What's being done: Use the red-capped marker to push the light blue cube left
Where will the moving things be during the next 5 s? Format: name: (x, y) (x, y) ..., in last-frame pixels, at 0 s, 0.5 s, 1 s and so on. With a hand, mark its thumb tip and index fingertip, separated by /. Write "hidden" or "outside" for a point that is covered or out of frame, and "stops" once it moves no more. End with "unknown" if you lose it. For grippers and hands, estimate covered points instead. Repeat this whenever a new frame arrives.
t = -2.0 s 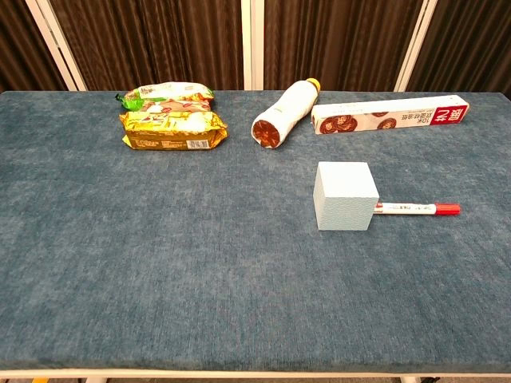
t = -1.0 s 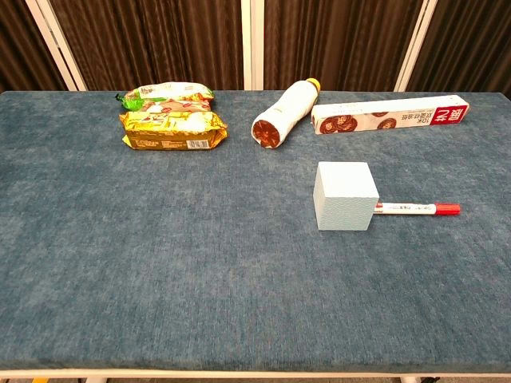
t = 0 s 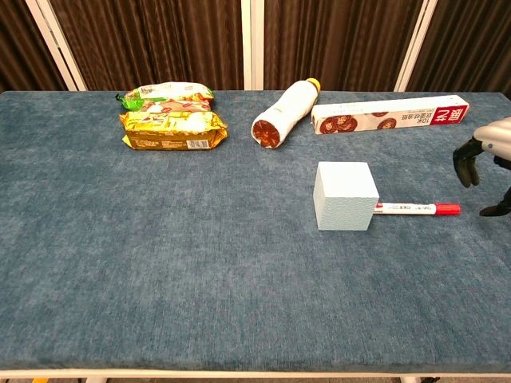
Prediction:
light blue cube: (345, 195) (345, 195) (345, 195) (345, 195) (345, 195) (345, 195) (345, 195) (345, 195) (345, 195) (344, 196) (321, 196)
red-capped white marker: (412, 209) (412, 209) (412, 209) (412, 209) (412, 210) (411, 210) (411, 208) (414, 197) (432, 183) (431, 196) (398, 201)
five-fingered robot hand: (481, 213)/(467, 185) (457, 212)/(446, 192) (446, 213)/(434, 195) (441, 220)/(431, 202) (439, 220)/(433, 209) (438, 221)/(434, 211) (438, 220)/(434, 211) (440, 210)/(436, 200) (459, 195)/(455, 185) (457, 205)/(453, 194) (425, 211)/(421, 200)

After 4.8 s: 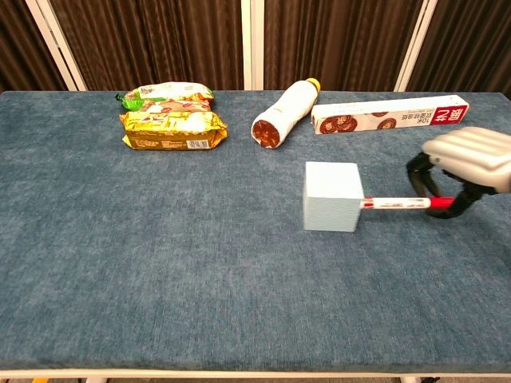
light blue cube: (332, 196) (308, 196) (283, 197) (253, 196) (244, 195) (217, 193) (190, 192) (192, 193) (184, 191) (171, 189) (165, 188)
red-capped white marker: (404, 203) (392, 198) (359, 200) (329, 195) (323, 194) (290, 196) (268, 191) (276, 190) (255, 191) (271, 175) (352, 164)
five-fingered robot hand: (431, 213)/(427, 202) (419, 209)/(415, 197) (388, 210)/(384, 199) (358, 205)/(354, 194) (352, 203)/(348, 192) (321, 205)/(316, 193) (301, 200)/(296, 188) (308, 198)/(303, 187) (288, 200)/(283, 189) (303, 183)/(298, 172) (381, 173)/(376, 161)

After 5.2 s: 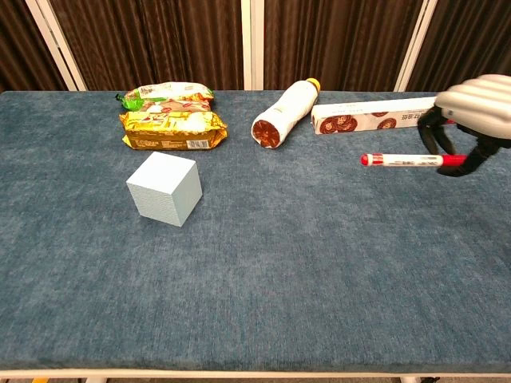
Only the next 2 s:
red-capped white marker: (415, 160) (442, 180) (432, 195) (424, 199) (424, 199)
five-fingered robot hand: (442, 172)/(438, 159) (466, 191)/(462, 180) (458, 200)/(451, 186) (464, 189)/(449, 164) outside

